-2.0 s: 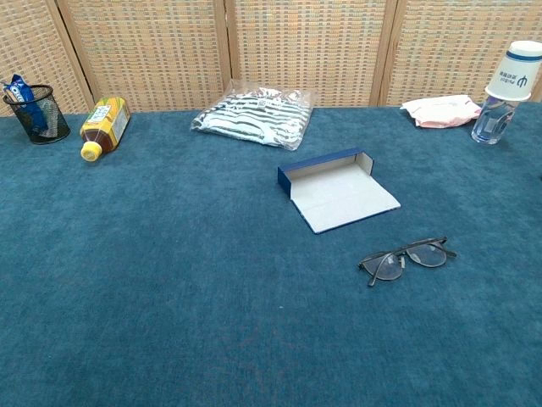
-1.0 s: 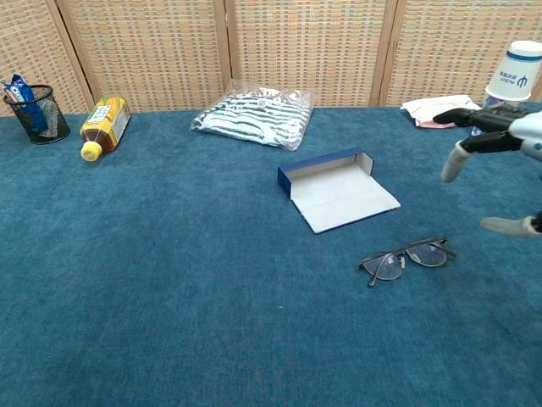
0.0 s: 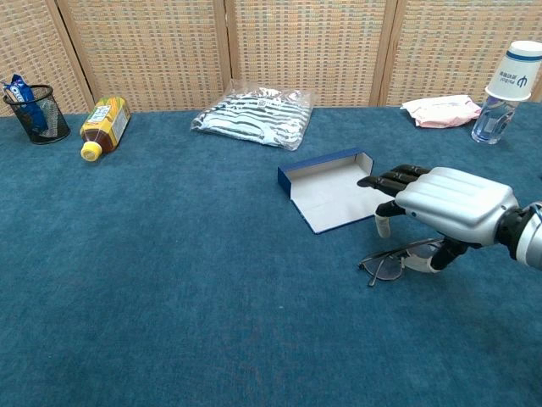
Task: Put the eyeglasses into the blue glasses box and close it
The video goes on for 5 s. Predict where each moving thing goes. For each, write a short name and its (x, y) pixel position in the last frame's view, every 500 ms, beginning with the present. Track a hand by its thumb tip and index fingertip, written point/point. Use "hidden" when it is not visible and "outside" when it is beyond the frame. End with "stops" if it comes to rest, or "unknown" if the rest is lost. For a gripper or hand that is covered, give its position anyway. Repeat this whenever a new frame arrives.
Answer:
dark-framed eyeglasses: (406, 259) (404, 258) (407, 259) (395, 229) (370, 179) (347, 163) (336, 174) (344, 176) (341, 185) stops
five-fingered robot hand: (404, 261)/(385, 236) (400, 259)/(394, 247) (398, 257)/(398, 248) (390, 224)/(393, 216) (366, 174)/(369, 167) (345, 158)/(347, 152) (335, 170)/(336, 163) (340, 175)/(342, 166) (341, 178)/(287, 125) (312, 148)/(277, 128) (301, 149)/(273, 142)

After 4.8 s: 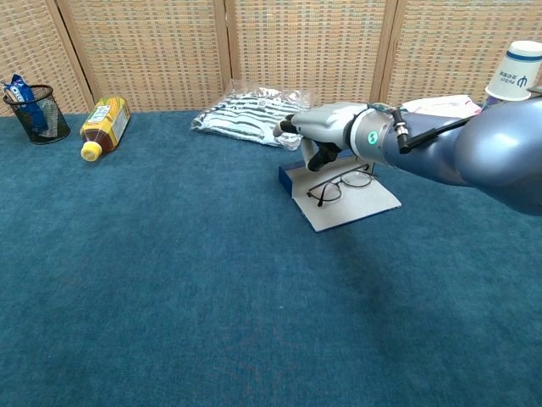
dark-framed eyeglasses: (341, 185) (341, 185) (357, 187) (388, 196) (403, 212) (404, 239) (408, 257) stops
blue glasses box: (337, 188) (337, 188) (355, 190) (385, 200) (400, 217) (401, 244) (404, 264) stops
five-fingered robot hand: (304, 142)/(275, 134) (295, 163)/(269, 158) (322, 164)/(302, 165) (387, 161)/(368, 166) (419, 168)/(398, 176) (425, 188)/(398, 198) (435, 221)/(392, 203) (433, 229)/(365, 161) (469, 302)/(414, 243) (451, 320)/(406, 270) (434, 320)/(396, 276)

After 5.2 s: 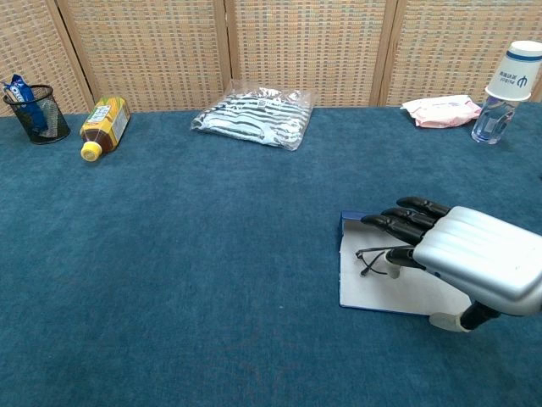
dark-framed eyeglasses: (409, 259) (409, 259) (406, 255) (398, 244) (398, 243) (395, 243) (394, 242) (398, 251) (400, 264) (393, 266) (385, 256)
blue glasses box: (405, 266) (405, 266) (403, 260) (397, 241) (397, 236) (396, 235) (395, 236) (403, 249) (408, 264) (399, 269) (390, 257)
five-fingered robot hand: (430, 319)/(395, 276) (430, 322)/(396, 284) (426, 315)/(395, 283) (417, 285)/(395, 263) (414, 273)/(396, 252) (410, 268)/(406, 252) (411, 261)/(414, 250) (430, 267)/(433, 256) (447, 278)/(447, 266) (439, 279)/(441, 268) (425, 262)/(427, 252)

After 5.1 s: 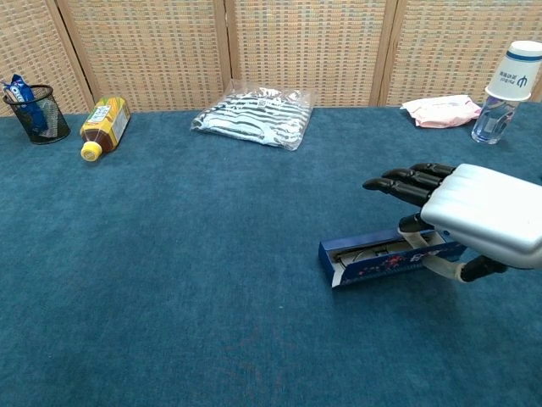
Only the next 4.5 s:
dark-framed eyeglasses: (384, 254) (373, 249) (361, 234) (351, 229) (344, 222) (342, 220) hidden hidden hidden hidden
blue glasses box: (389, 255) (376, 250) (364, 236) (354, 228) (346, 218) (343, 214) (343, 217) (343, 217) (343, 217) (347, 215)
five-fingered robot hand: (423, 259)/(425, 249) (404, 248)/(403, 237) (393, 237)/(394, 225) (379, 219)/(381, 208) (367, 207)/(368, 197) (358, 201)/(341, 176) (355, 203)/(307, 144) (354, 228)/(300, 162) (362, 247)/(311, 192) (350, 229)/(327, 196)

